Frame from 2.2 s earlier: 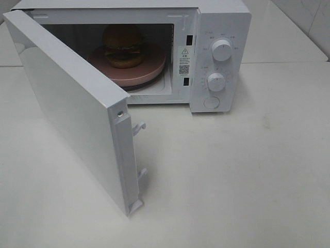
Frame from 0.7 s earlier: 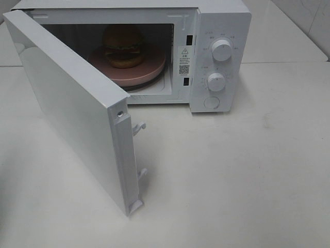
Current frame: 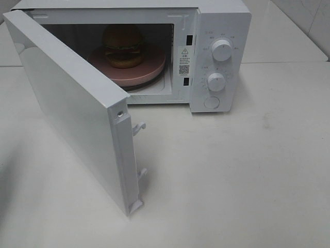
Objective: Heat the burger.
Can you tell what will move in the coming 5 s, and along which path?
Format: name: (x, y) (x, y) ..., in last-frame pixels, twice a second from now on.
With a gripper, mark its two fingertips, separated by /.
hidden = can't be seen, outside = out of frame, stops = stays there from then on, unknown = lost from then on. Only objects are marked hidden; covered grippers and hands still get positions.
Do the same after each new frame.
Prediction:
white microwave door: (73, 106) (73, 106) (81, 101) (103, 81) (108, 70) (108, 66) (109, 65) stops
left gripper: outside (2, 87)/(5, 111) (53, 80)/(61, 103) (96, 73)/(110, 95) (126, 64)/(149, 82) (145, 58)/(172, 75) (156, 59)/(183, 75) (170, 71)/(192, 87) (191, 99)/(199, 114) (146, 92)/(154, 116) (85, 76)/(97, 111)

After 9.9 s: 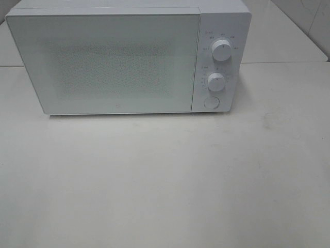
right gripper: outside outside (309, 53)/(329, 49) (284, 63)/(328, 57) (276, 80)/(322, 74) (251, 92)/(295, 88) (230, 97)/(273, 95) (211, 97)/(253, 96) (204, 86)/(241, 86) (203, 77)/(236, 78) (200, 77)/(233, 78)

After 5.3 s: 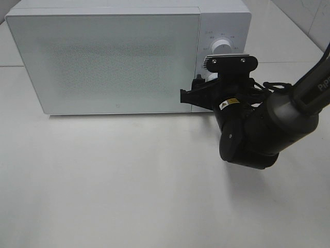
right gripper: (199, 77)/(231, 79) (200, 77)/(230, 79) (204, 77)/(228, 80) (208, 77)/(226, 82) (211, 74)/(223, 86) (214, 73)/(218, 90) (216, 73)/(215, 90) (217, 72)/(214, 90) (215, 71)/(212, 91) (208, 66)/(208, 92) (202, 61)/(205, 94)

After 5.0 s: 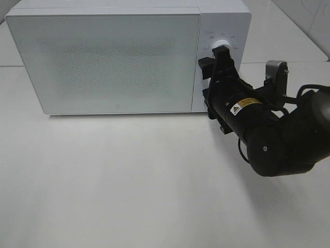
right gripper: (202, 61)/(205, 94) (197, 84)/(193, 105) (209, 110)/(211, 138) (226, 131)/(245, 155) (263, 147)/(296, 163) (300, 144)/(329, 163) outside outside outside outside outside

